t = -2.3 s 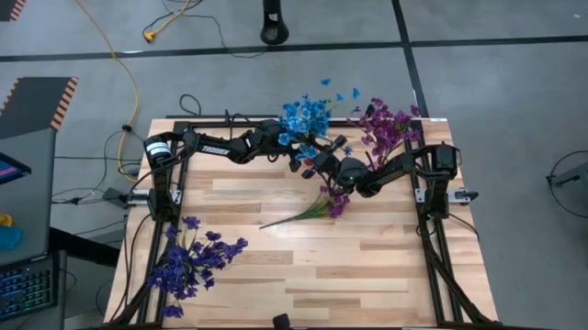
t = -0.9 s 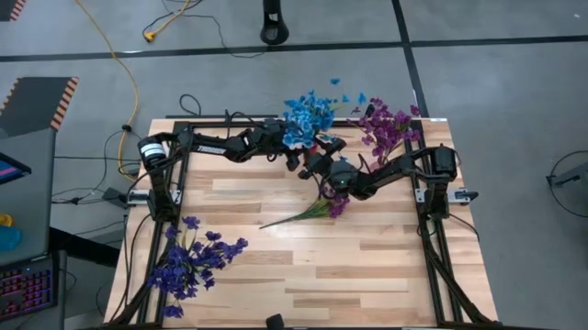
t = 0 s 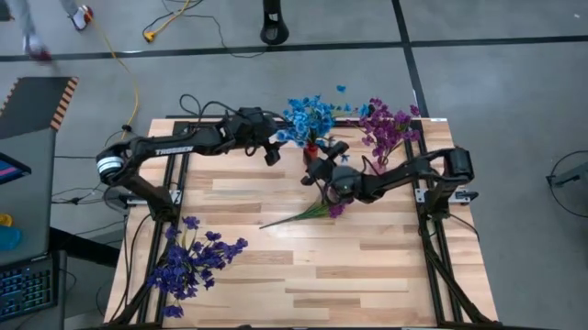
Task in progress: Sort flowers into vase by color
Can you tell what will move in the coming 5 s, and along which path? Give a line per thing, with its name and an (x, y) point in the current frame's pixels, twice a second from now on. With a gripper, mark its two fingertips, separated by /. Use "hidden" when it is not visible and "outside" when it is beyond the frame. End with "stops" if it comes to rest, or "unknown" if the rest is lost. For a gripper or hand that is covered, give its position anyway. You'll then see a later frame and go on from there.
small magenta flower bunch: (318, 208) (318, 208) (318, 208) (318, 208) (318, 208) (318, 208) (318, 208) (318, 208) (322, 207) (337, 199) (347, 188)
robot's left gripper: (281, 129)/(286, 141) (264, 126)/(270, 139) (258, 135)/(262, 148) (271, 169)/(272, 183) (287, 200)/(286, 214) (296, 210)/(295, 223) (299, 211)/(299, 224) (298, 214)/(299, 219) (300, 215)/(300, 215) (318, 211)/(318, 211) (331, 204)/(331, 204)
robot's right gripper: (304, 150)/(314, 140) (305, 163)/(314, 152) (306, 200)/(314, 189) (308, 213)/(316, 202) (311, 221)/(318, 208) (322, 237)/(327, 221) (323, 239)/(327, 223) (323, 239)/(327, 223) (325, 241)/(329, 226) (336, 237)/(341, 226) (335, 236)/(342, 228)

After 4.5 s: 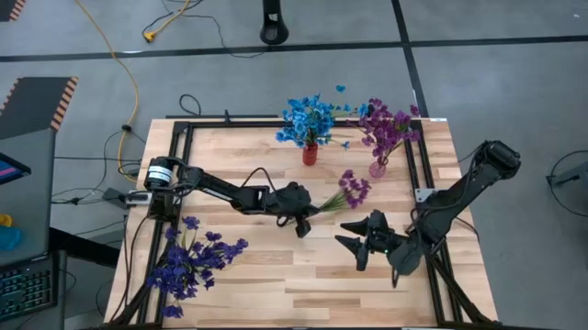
small magenta flower bunch: (337, 199) (347, 188) (350, 183) (351, 185) (351, 189) (352, 192) (350, 195) (368, 187) (390, 177) (395, 157) (394, 148)
robot's left gripper: (318, 211)/(318, 211) (331, 204)/(331, 204) (334, 201)/(334, 201) (336, 205)/(336, 205) (336, 210)/(336, 210) (336, 213)/(336, 213) (336, 211)/(336, 214) (335, 201)/(336, 211) stops
robot's right gripper: (336, 237)/(341, 226) (335, 236)/(342, 228) (341, 218)/(348, 211) (339, 205)/(347, 198) (331, 207)/(340, 198) (329, 202)/(334, 197) (331, 201)/(332, 200) (346, 194)/(347, 193) (369, 178)/(370, 177) (376, 156)/(378, 155) (378, 146)/(380, 145)

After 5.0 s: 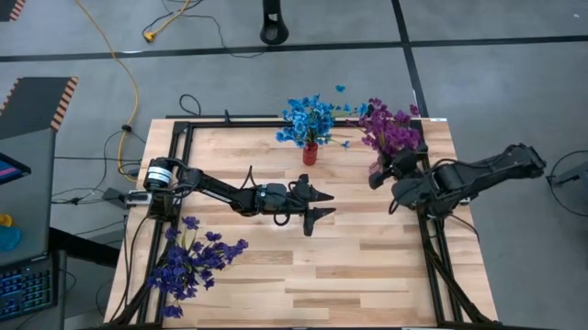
large magenta flower bouquet: (387, 131) (387, 130) (392, 128) (400, 124) (392, 131) (376, 141) stops
pink glass vase: (378, 168) (378, 168) (380, 168) (383, 168) (376, 180) (365, 195) stops
robot's right gripper: (378, 146)/(380, 145) (384, 142)/(385, 142) (388, 141)/(389, 140) (390, 143)/(391, 142) (387, 145)/(388, 144) (384, 146)/(385, 145) (382, 148)/(384, 147) (372, 162)/(374, 161) (372, 161)/(374, 160) (388, 147)/(389, 146) (388, 167)/(389, 166)

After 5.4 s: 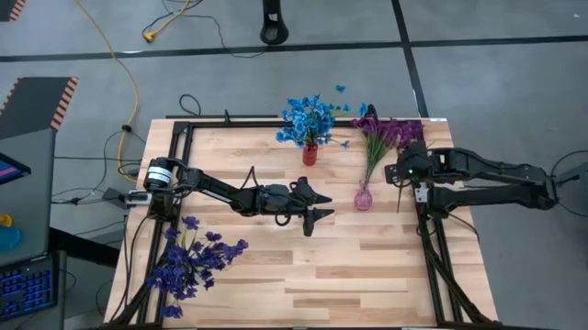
small magenta flower bunch: (403, 154) (401, 156) (398, 159) (391, 169) (388, 172) (388, 172) stops
large magenta flower bouquet: (376, 142) (376, 142) (376, 142) (375, 142) (375, 142) (374, 142) (374, 142) (372, 142) (369, 143) (367, 143) (359, 144)
robot's right gripper: (396, 167)/(397, 167) (394, 171)/(396, 171) (392, 174)/(398, 173) (390, 175)/(400, 174) (370, 178)/(378, 179) (360, 183)/(369, 183) (359, 186)/(367, 186) (357, 190)/(366, 189) stops

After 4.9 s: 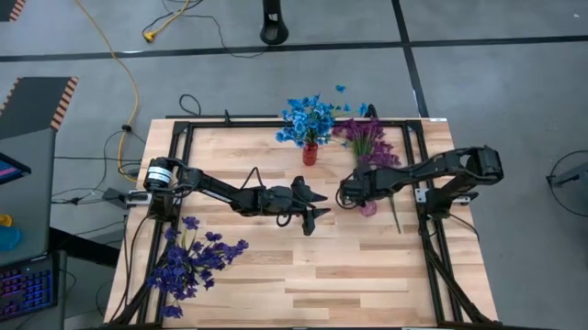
large magenta flower bouquet: (361, 144) (352, 145) (349, 142) (354, 134) (358, 125) (367, 112) (378, 98) (389, 89) (386, 90) (375, 102) (363, 115)
pink glass vase: (367, 203) (365, 203) (364, 201) (368, 195) (371, 188) (377, 180) (383, 171) (389, 167) (387, 168) (377, 179) (368, 190)
robot's left gripper: (327, 199)/(330, 209) (326, 196)/(329, 206) (321, 189)/(325, 198) (318, 185)/(322, 194) (317, 184)/(321, 193) (317, 184)/(321, 193) (317, 182)/(321, 191) (317, 182)/(321, 191) (314, 173)/(319, 183) (320, 180)/(322, 191) (322, 181)/(325, 192)
robot's right gripper: (356, 192)/(363, 191) (355, 193)/(362, 190) (353, 187)/(360, 185) (355, 181)/(362, 179) (365, 178)/(372, 176) (367, 173)/(374, 172) (374, 161)/(381, 159) (380, 155)/(387, 152) (378, 160)/(385, 156) (365, 173)/(372, 169) (355, 187)/(362, 182)

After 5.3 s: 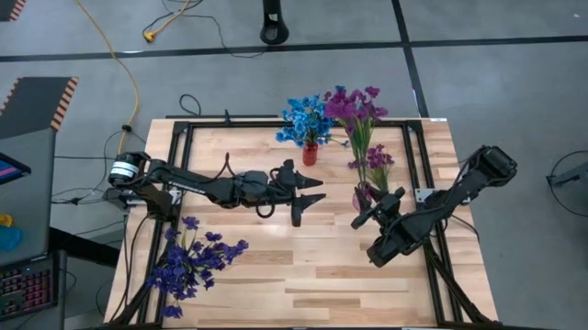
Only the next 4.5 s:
large magenta flower bouquet: (356, 123) (356, 123) (360, 124) (360, 124) (355, 125) (349, 126) (349, 128) (350, 136) (348, 147) (345, 157)
robot's left gripper: (323, 183)/(325, 194) (345, 180)/(348, 190) (358, 170)/(363, 178) (359, 172)/(363, 181) (360, 168)/(364, 177) (362, 163)/(365, 172) (362, 162)/(364, 169) (364, 171)/(364, 172) (362, 181)/(362, 181) (357, 183)/(358, 186)

